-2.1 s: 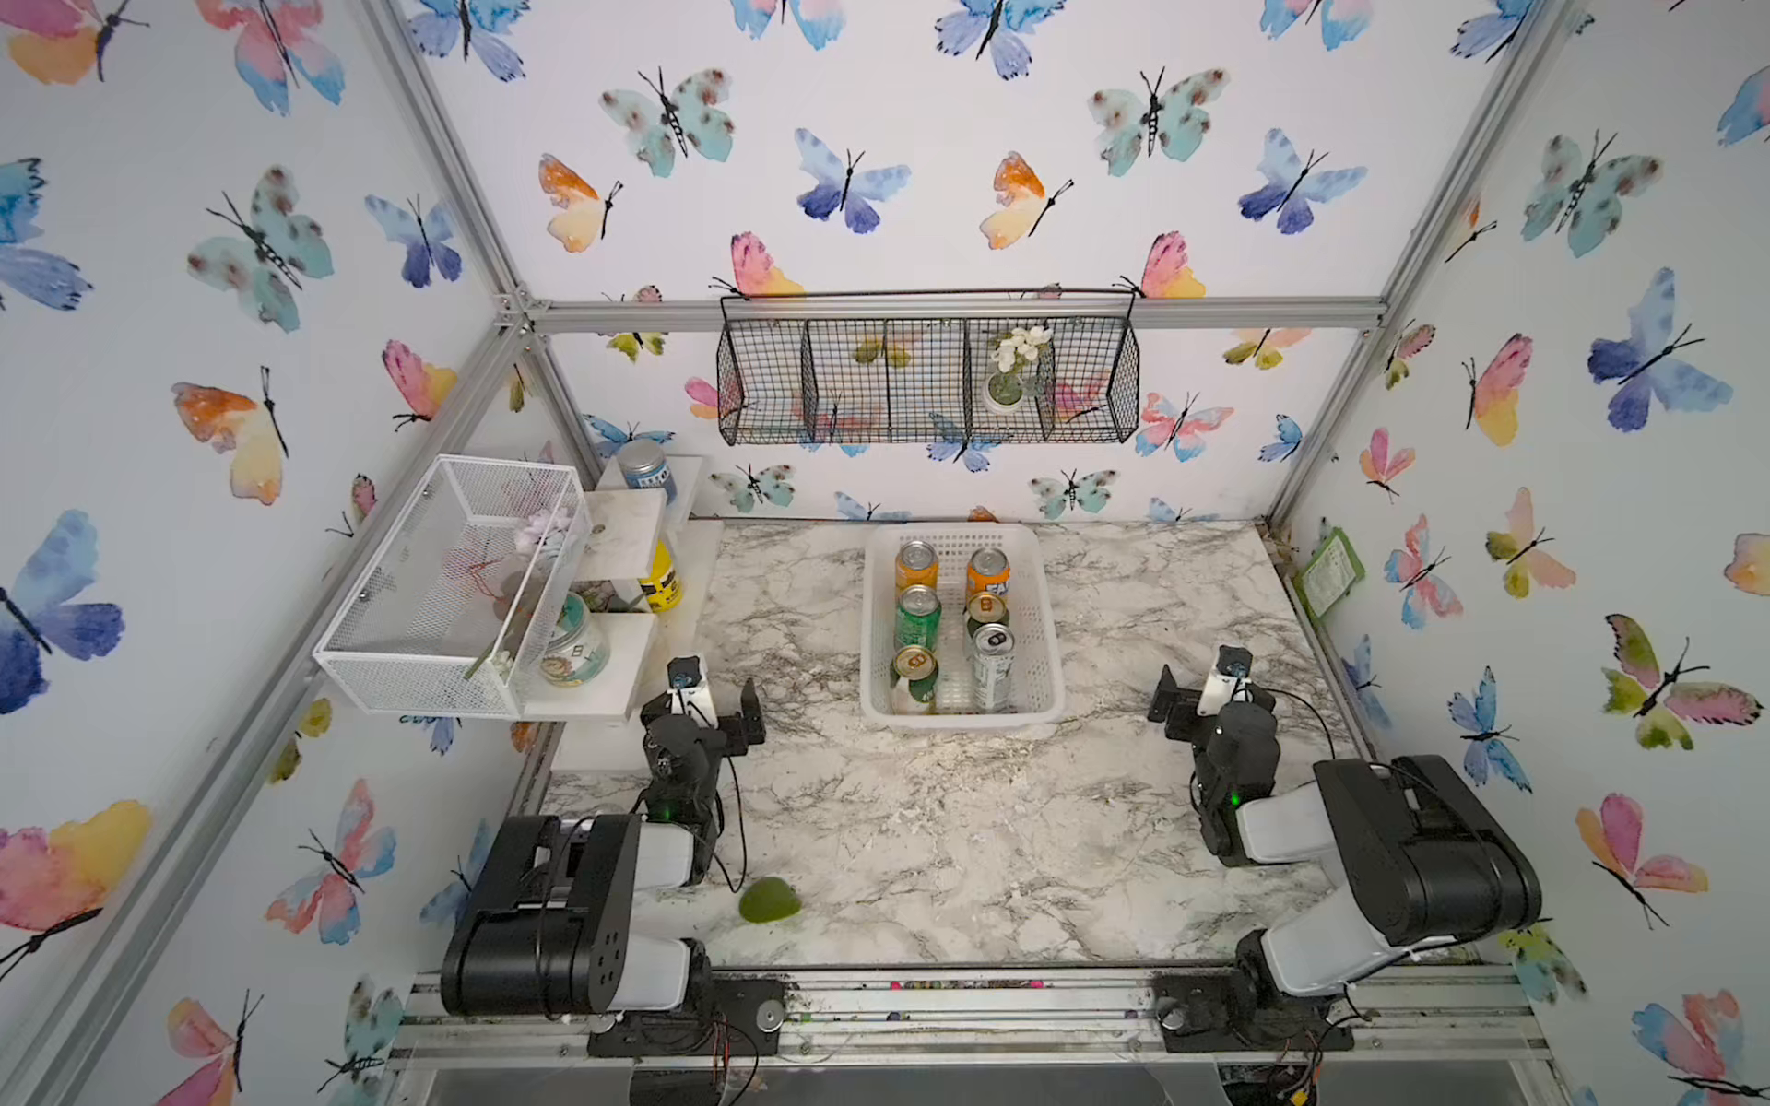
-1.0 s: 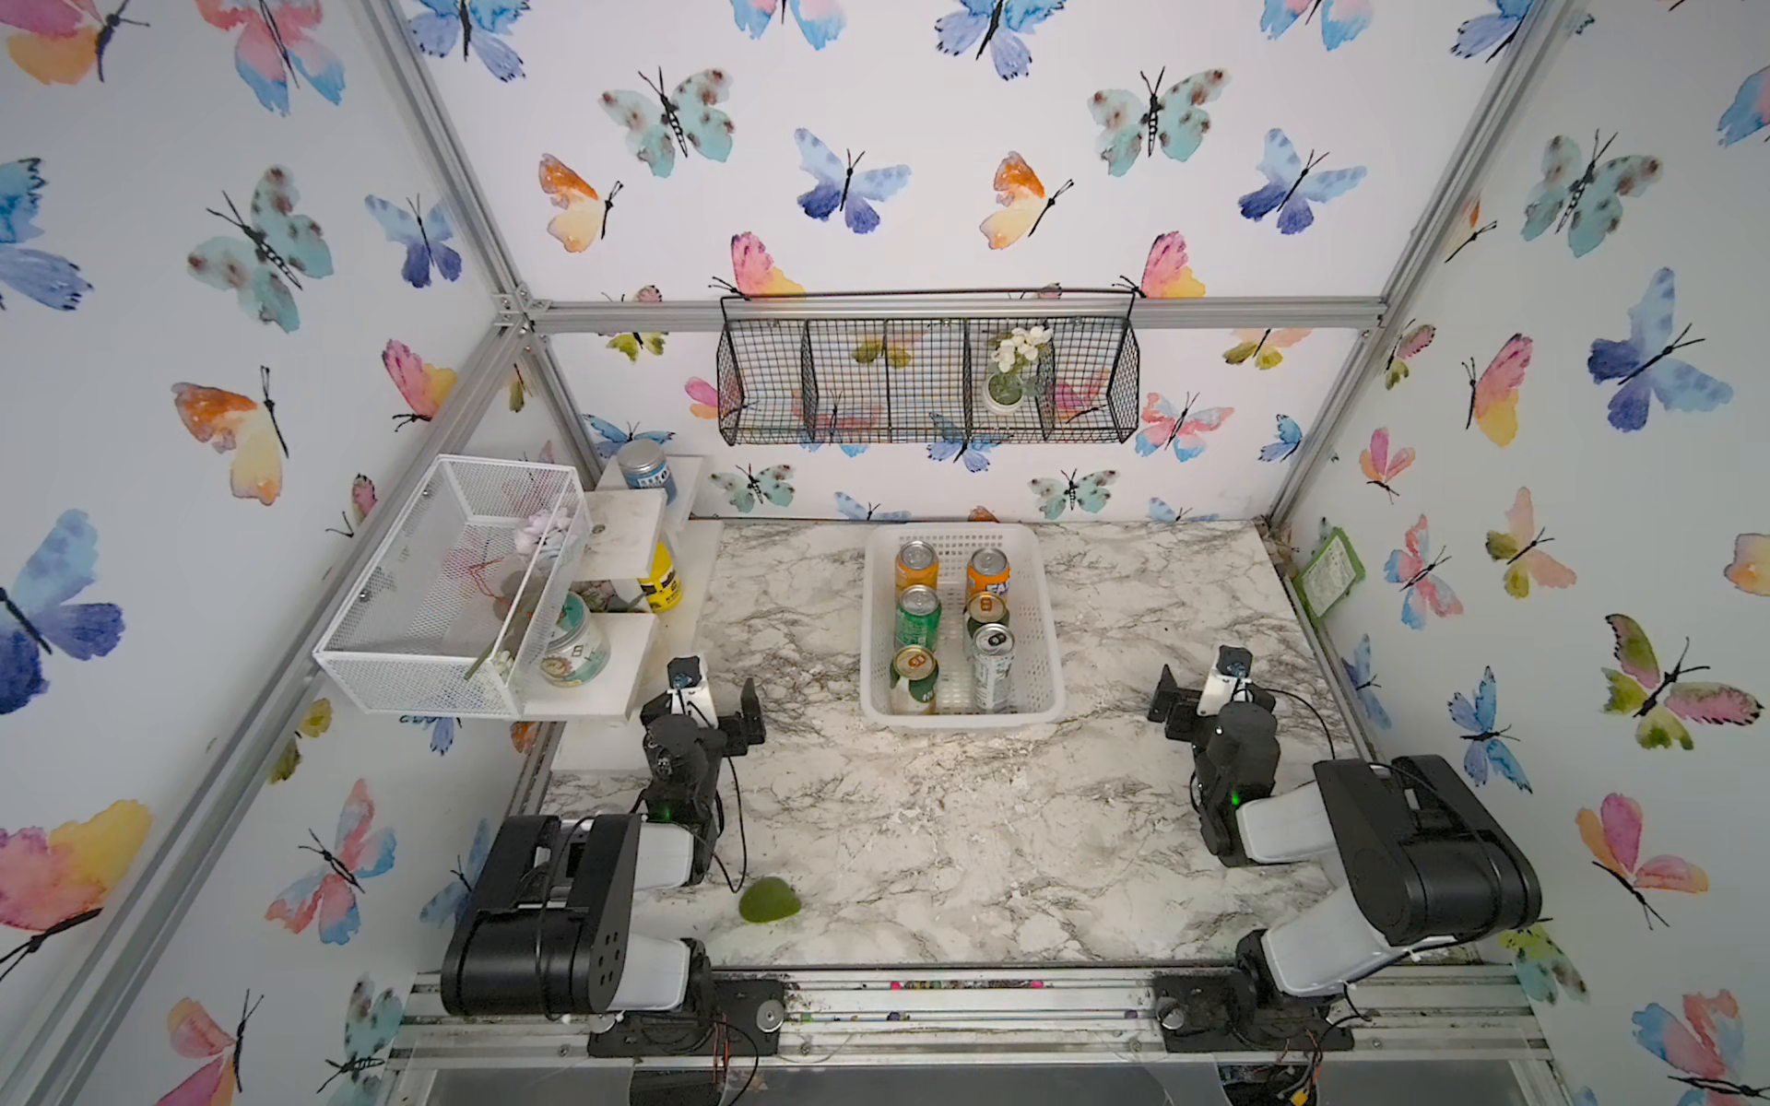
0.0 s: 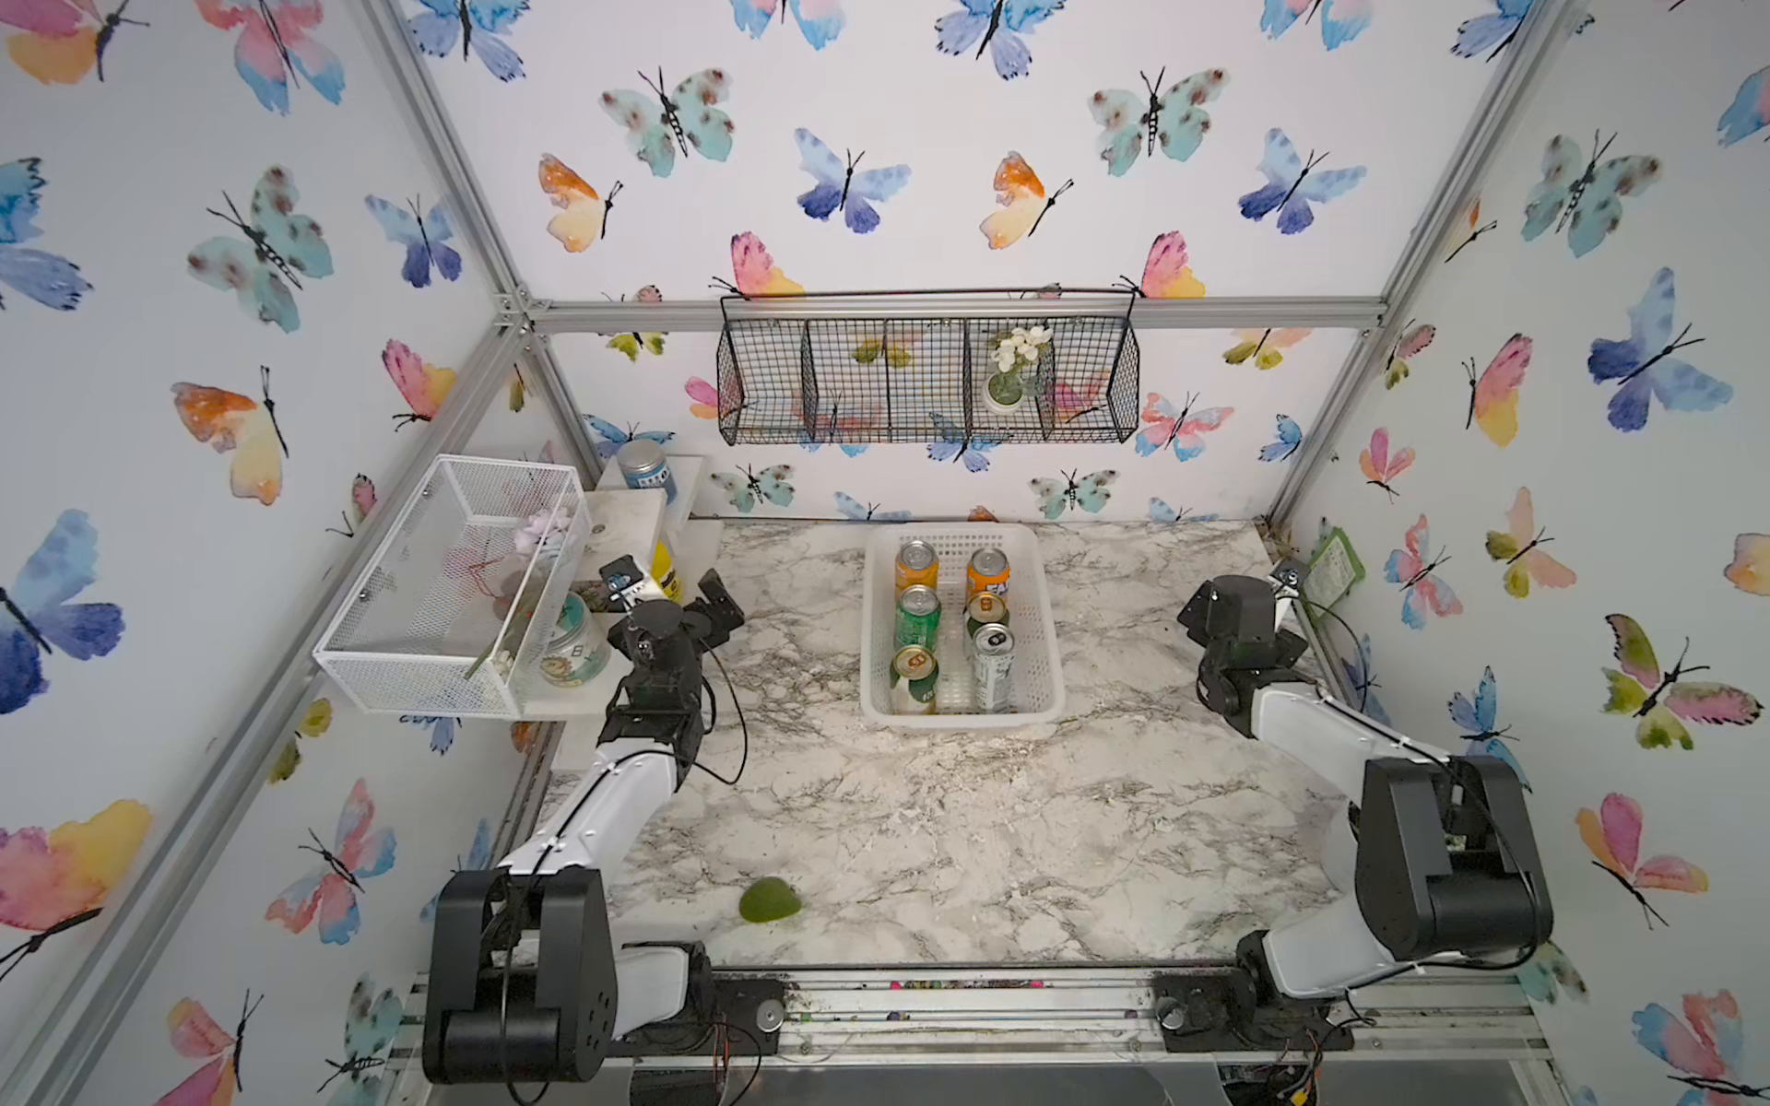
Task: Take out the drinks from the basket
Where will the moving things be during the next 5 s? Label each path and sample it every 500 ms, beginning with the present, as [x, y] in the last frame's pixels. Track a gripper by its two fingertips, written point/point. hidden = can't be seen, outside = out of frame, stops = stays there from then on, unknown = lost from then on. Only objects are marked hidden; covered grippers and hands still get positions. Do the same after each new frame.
left gripper: [661, 575]/[713, 570] [707, 579]/[746, 570] [817, 580]/[850, 579] [841, 580]/[877, 586] [840, 592]/[876, 600] stops
right gripper: [1181, 617]/[1211, 583] [1163, 635]/[1192, 603] [1147, 652]/[1174, 615] [1116, 643]/[1135, 604] [1048, 624]/[1048, 580] [984, 659]/[984, 615] [971, 677]/[969, 634] [973, 682]/[970, 643] [976, 679]/[973, 643] [975, 671]/[973, 635] [973, 647]/[971, 611]

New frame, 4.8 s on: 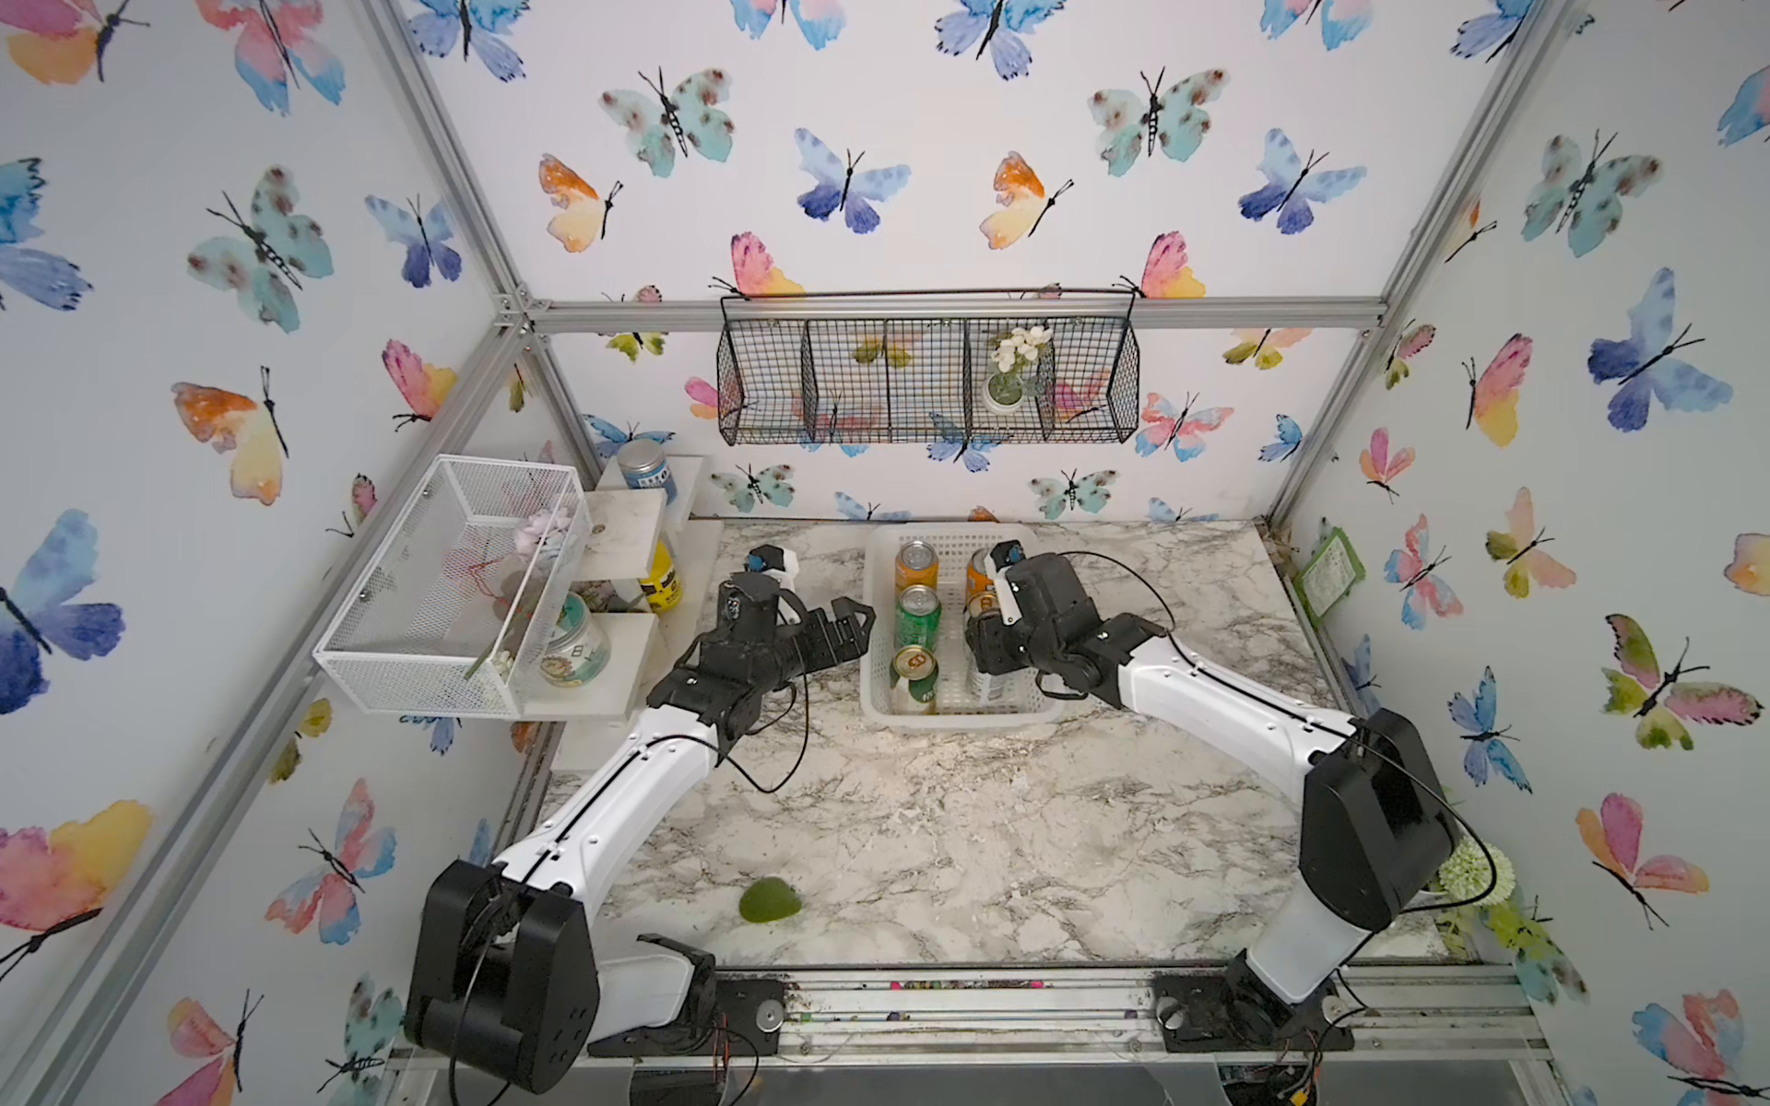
tall silver can: [990, 655] [987, 625] [1018, 583] [1078, 577] [1081, 597] stops
green can with gold top: [915, 677] [915, 677] [915, 677] [915, 677] [915, 677] [915, 677] [915, 677] [915, 677] [915, 677] [915, 677] [876, 653]
left gripper: [841, 600]/[877, 611] [841, 600]/[877, 611] [841, 600]/[877, 611] [841, 600]/[877, 611] [841, 600]/[877, 611] [843, 602]/[880, 615] [863, 600]/[899, 617] [935, 639]/[940, 672] [946, 650]/[943, 697] [938, 658]/[935, 694] [893, 627]/[896, 664]
right gripper: [973, 658]/[971, 622] [973, 625]/[971, 589] [1012, 581]/[1007, 542] [1065, 574]/[1067, 533] [1067, 597]/[1072, 555] [1052, 597]/[1059, 554] [1065, 578]/[1076, 534] [1073, 606]/[1084, 559] stops

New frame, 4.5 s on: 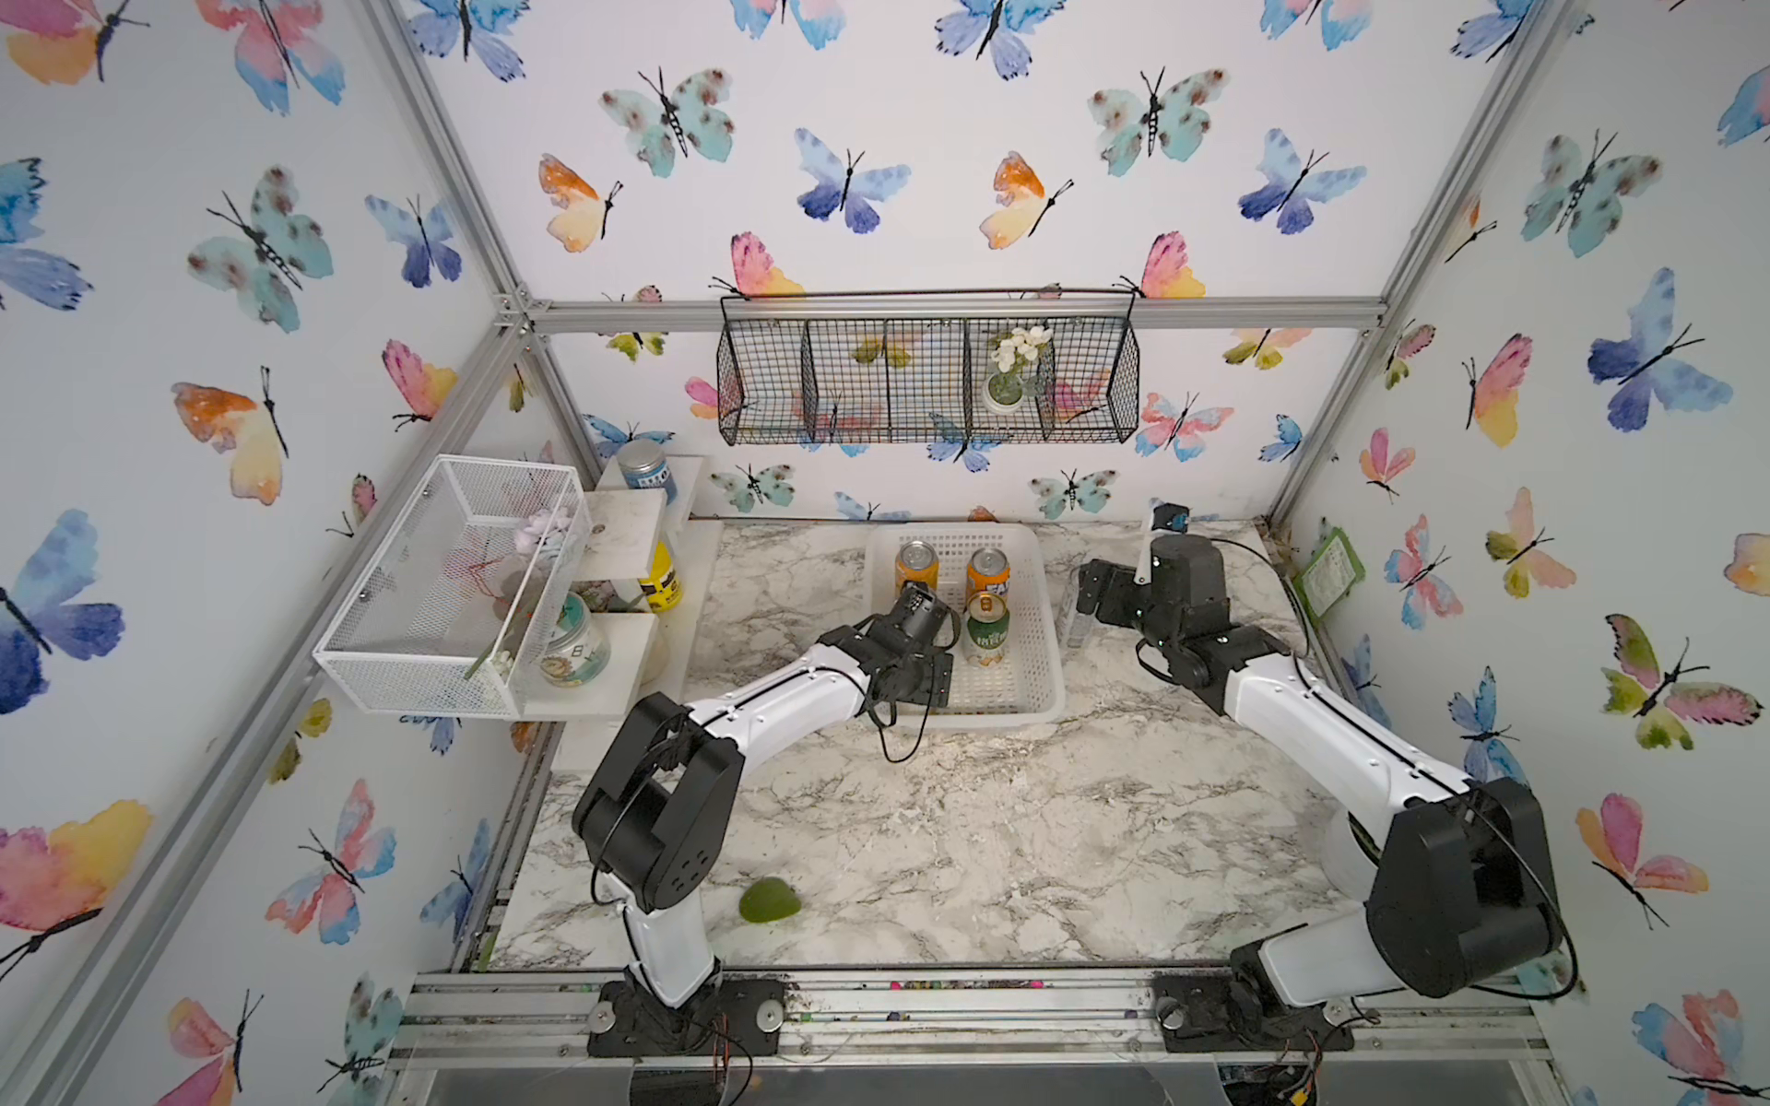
green can with gold top: [915, 677] [876, 653] [836, 628] [796, 603] [816, 604] stops
left gripper: [938, 658]/[935, 694] [893, 627]/[896, 664] [849, 595]/[857, 633] [805, 564]/[819, 603] [824, 567]/[835, 604] [838, 558]/[849, 598] [833, 542]/[850, 588] [826, 548]/[847, 595] [827, 583]/[844, 628] stops
right gripper: [1079, 611]/[1087, 564] [1079, 610]/[1087, 563] [1079, 609]/[1087, 562] [1079, 608]/[1087, 561] [1079, 608]/[1087, 561] [1076, 608]/[1085, 561] [1067, 613]/[1074, 567] [1027, 621]/[1031, 577] [968, 633]/[968, 589] stops

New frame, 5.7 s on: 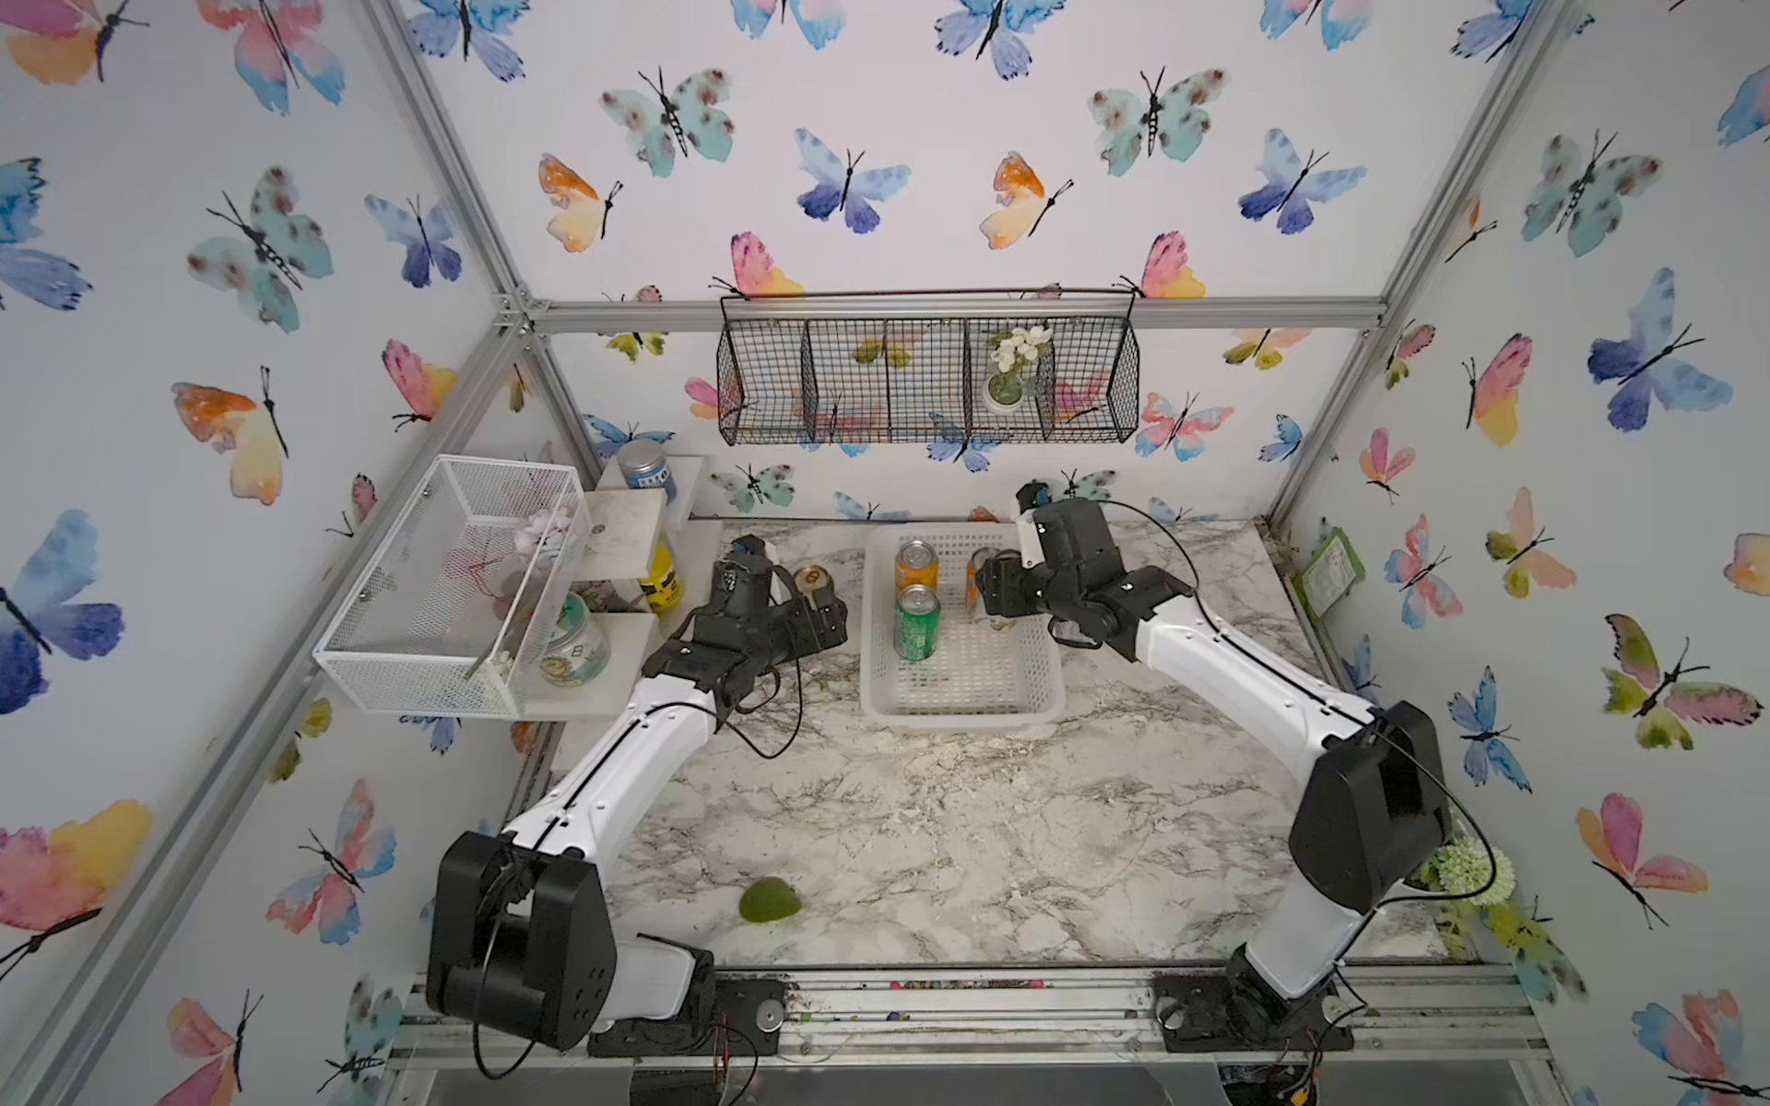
green can with gold top: [1001, 594] [1070, 633] [1092, 666] stops
left gripper: [827, 589]/[844, 633] [827, 589]/[844, 633] [827, 589]/[844, 633] [829, 590]/[846, 634] [834, 593]/[850, 637] [862, 589]/[876, 633] [920, 575]/[927, 619] [940, 568]/[942, 613] [950, 587]/[947, 630] stops
right gripper: [985, 606]/[982, 564] [1051, 647]/[1051, 603] [1070, 677]/[1073, 633] [1065, 680]/[1070, 636] [1063, 676]/[1070, 630] [1067, 658]/[1080, 611] [1084, 637]/[1097, 590] stops

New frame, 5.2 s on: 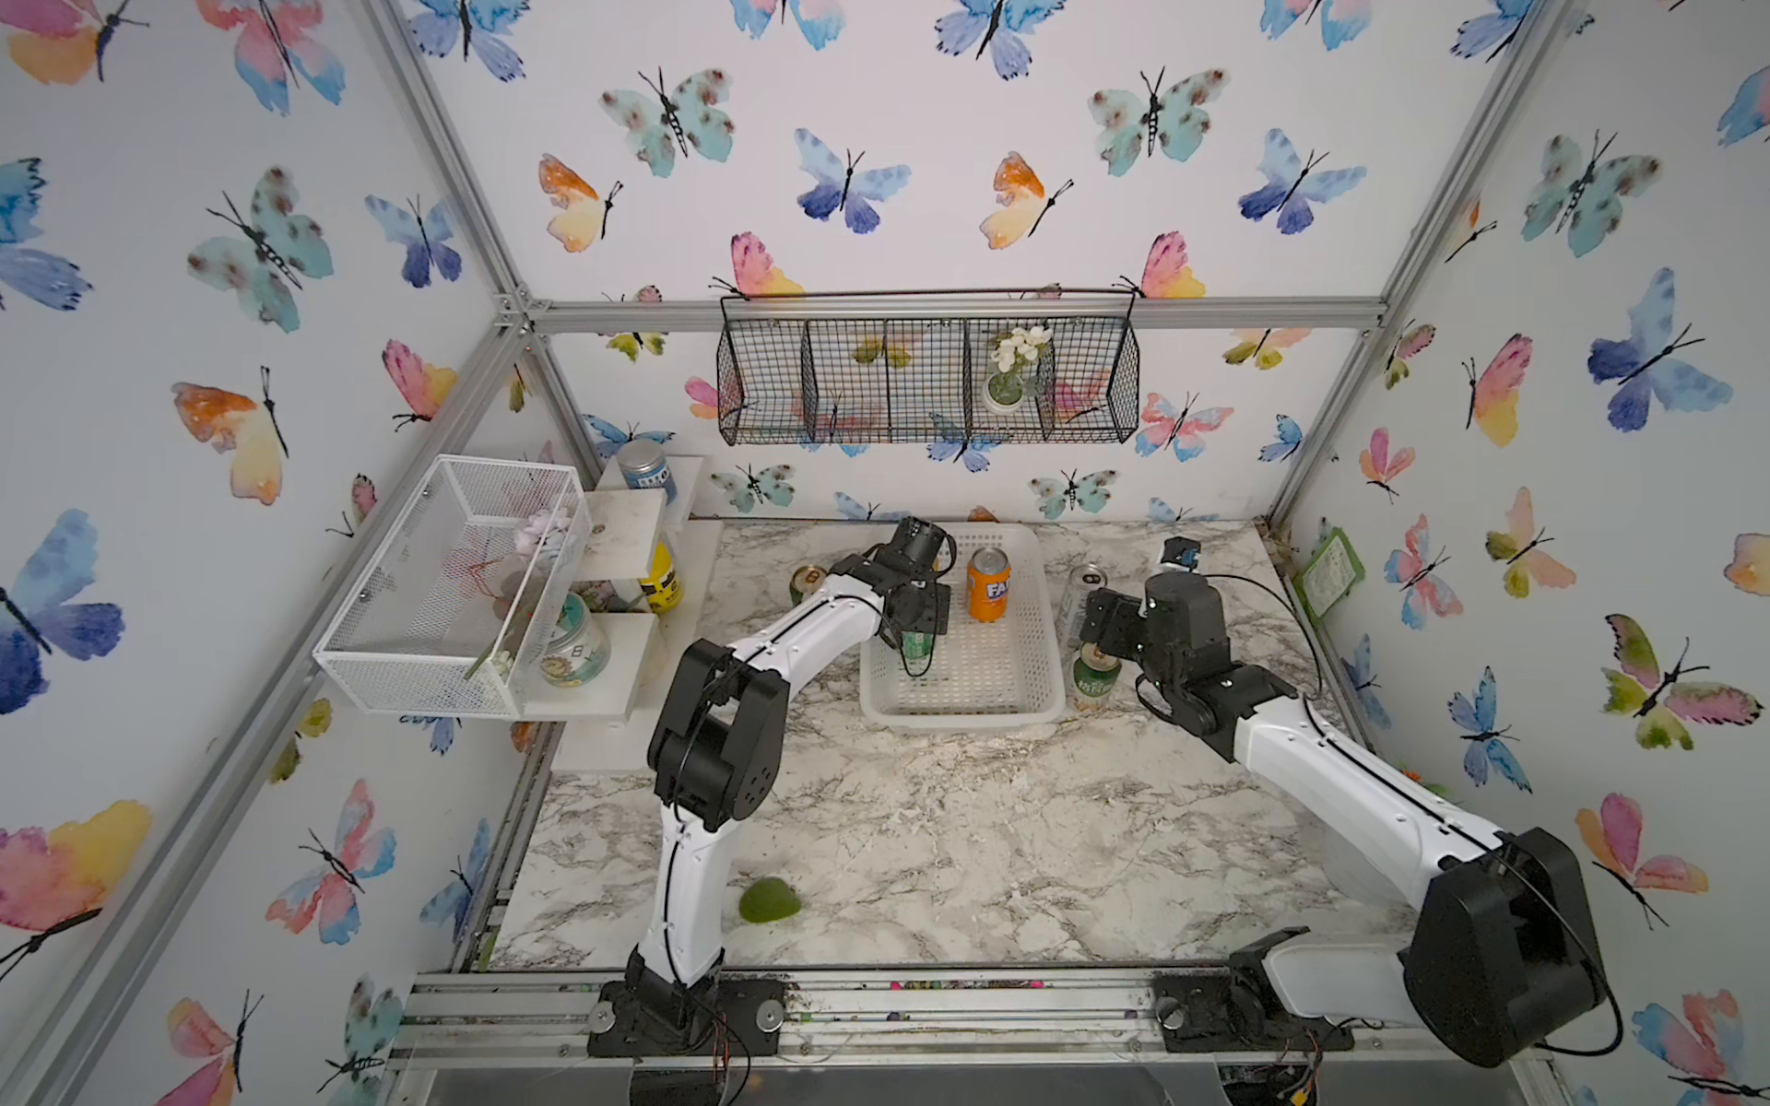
green Sprite can: [918, 619] [879, 593] [827, 602] [806, 659] [822, 662] stops
left gripper: [943, 586]/[940, 625] [905, 555]/[908, 599] [852, 557]/[860, 605] [822, 616]/[830, 658] [836, 618]/[844, 662] [849, 615]/[857, 662] [854, 605]/[864, 652] [845, 580]/[857, 630] [835, 573]/[849, 626] stops
right gripper: [1081, 641]/[1095, 594] [1081, 641]/[1095, 594] [1081, 641]/[1095, 594] [1081, 641]/[1095, 594] [1081, 641]/[1095, 594] [1081, 641]/[1095, 594] [1080, 641]/[1093, 594] [1049, 623]/[1059, 578] [1004, 596]/[1010, 550] [977, 586]/[982, 541] [963, 586]/[965, 545]

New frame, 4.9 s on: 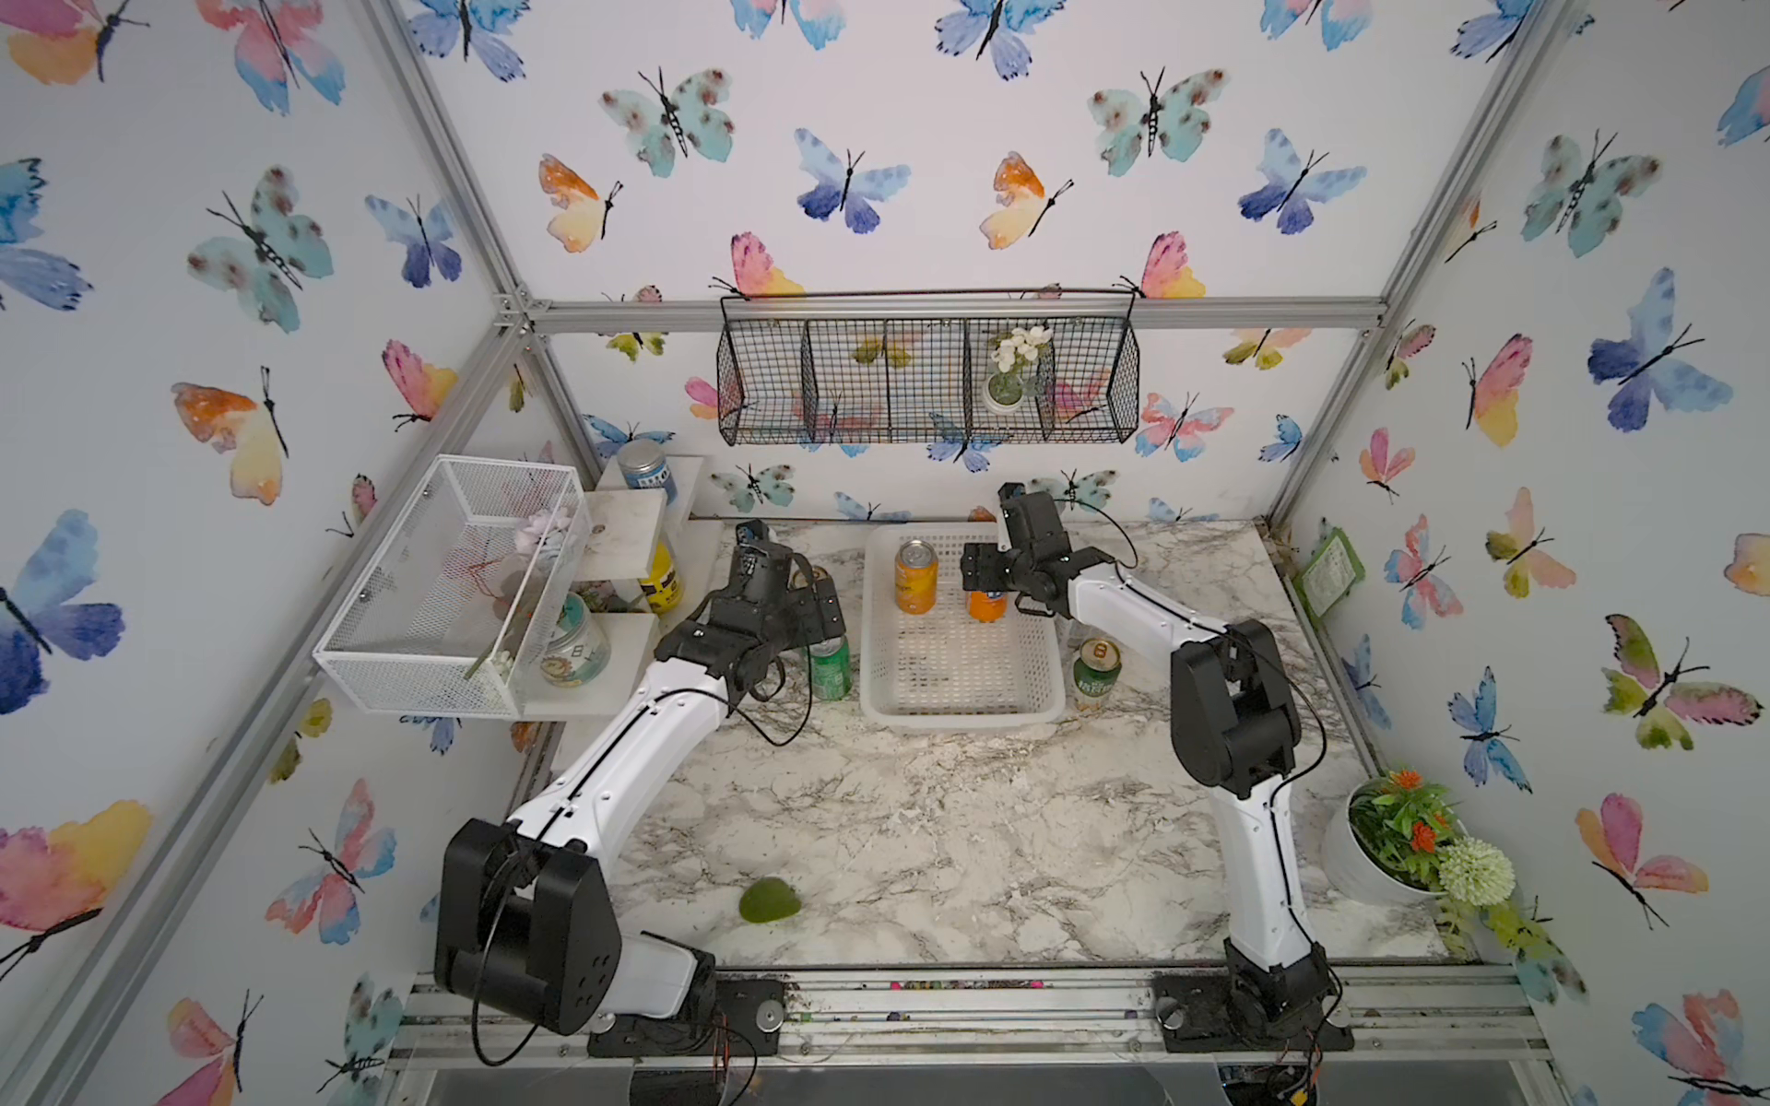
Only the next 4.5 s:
orange Fanta can: [987, 583] [987, 583] [988, 585] [990, 588] [1010, 592] [1047, 625] [1084, 676] [1097, 727] [1101, 756] [1095, 758]
right gripper: [962, 586]/[965, 545] [964, 588]/[965, 548] [967, 591]/[967, 551] [970, 594]/[970, 553] [991, 596]/[991, 554] [1033, 633]/[1030, 588] [1070, 685]/[1067, 638] [1077, 732]/[1078, 685] [1077, 756]/[1080, 708] [1068, 752]/[1074, 702]

